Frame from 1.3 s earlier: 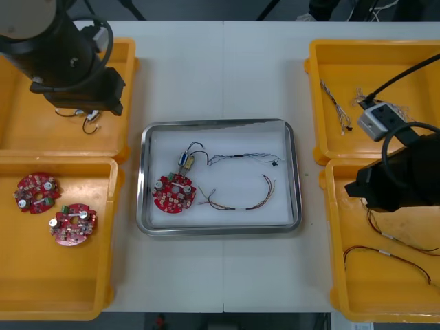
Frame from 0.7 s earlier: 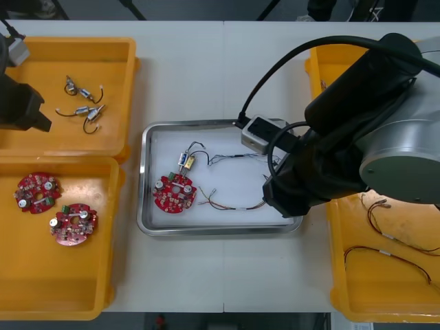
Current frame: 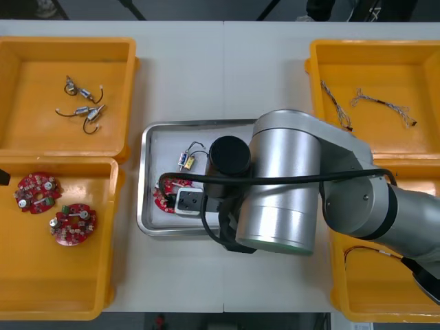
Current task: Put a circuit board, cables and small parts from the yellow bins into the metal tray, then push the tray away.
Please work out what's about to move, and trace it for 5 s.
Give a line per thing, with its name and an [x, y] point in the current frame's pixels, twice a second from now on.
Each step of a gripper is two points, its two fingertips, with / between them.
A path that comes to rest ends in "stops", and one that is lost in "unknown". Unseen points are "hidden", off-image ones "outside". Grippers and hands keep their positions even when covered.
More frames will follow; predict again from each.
metal tray: [219, 177] [219, 177] [219, 177] [219, 173] [218, 166] [220, 147] [223, 120] [220, 101] [218, 86] [220, 74] [220, 71]
red circuit board: [174, 193] [174, 193] [174, 193] [175, 191] [175, 184] [176, 165] [181, 136] [179, 114] [178, 99] [181, 87] [181, 84]
robot's right gripper: [233, 234]/[236, 207] [215, 246]/[216, 220] [217, 240]/[217, 216] [213, 238]/[213, 216] [215, 228]/[215, 221] [216, 201]/[215, 195] [221, 169]/[221, 163] [214, 145]/[214, 140] [211, 132]/[211, 127] [213, 117]/[213, 112] [211, 112]/[212, 105]

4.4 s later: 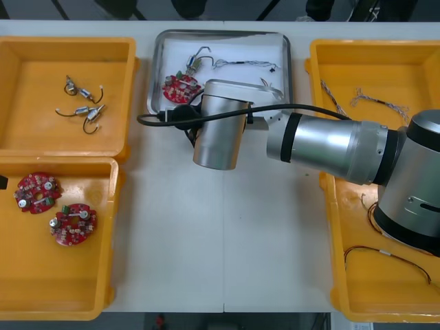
robot's right gripper: [213, 120]/[213, 115] [211, 111]/[212, 106] [208, 118]/[209, 97] [210, 134]/[216, 111] [228, 143]/[240, 118] [294, 150]/[312, 129] [380, 157]/[406, 149] [431, 178]/outside [418, 199]/outside [420, 203]/outside [421, 204]/outside

